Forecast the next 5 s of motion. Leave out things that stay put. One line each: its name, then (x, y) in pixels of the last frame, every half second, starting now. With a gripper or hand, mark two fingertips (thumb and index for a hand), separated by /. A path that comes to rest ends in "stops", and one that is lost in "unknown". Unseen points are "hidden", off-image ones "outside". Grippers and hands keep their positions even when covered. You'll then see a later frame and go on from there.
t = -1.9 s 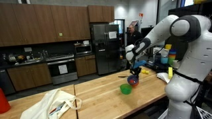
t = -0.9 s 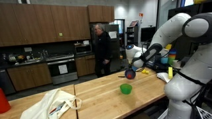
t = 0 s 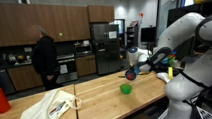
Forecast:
blue bowl: (131, 75) (129, 74) (129, 73) (128, 75) (127, 77) (126, 77) (125, 77) (125, 77) (124, 76) (123, 75) (125, 76)
orange bowl: (131, 75) (130, 74) (129, 73) (128, 75) (127, 77) (126, 77) (125, 77) (125, 77) (124, 76) (123, 75) (126, 77)
red toy strawberry: (130, 77) (129, 76) (128, 75) (128, 77) (127, 79) (126, 79) (125, 79) (125, 79) (124, 78) (125, 81) (127, 88)
human hand: (47, 78)/(49, 80) (4, 87)/(5, 89) outside outside outside outside outside outside outside outside outside
gripper: (135, 72)/(135, 73) (134, 70)/(133, 71) (133, 70)/(132, 70) (132, 72)/(132, 72) (131, 74)/(130, 74) (129, 73)/(129, 74) (129, 73)/(128, 74) (129, 73)/(128, 73) (128, 73)/(127, 73) stops

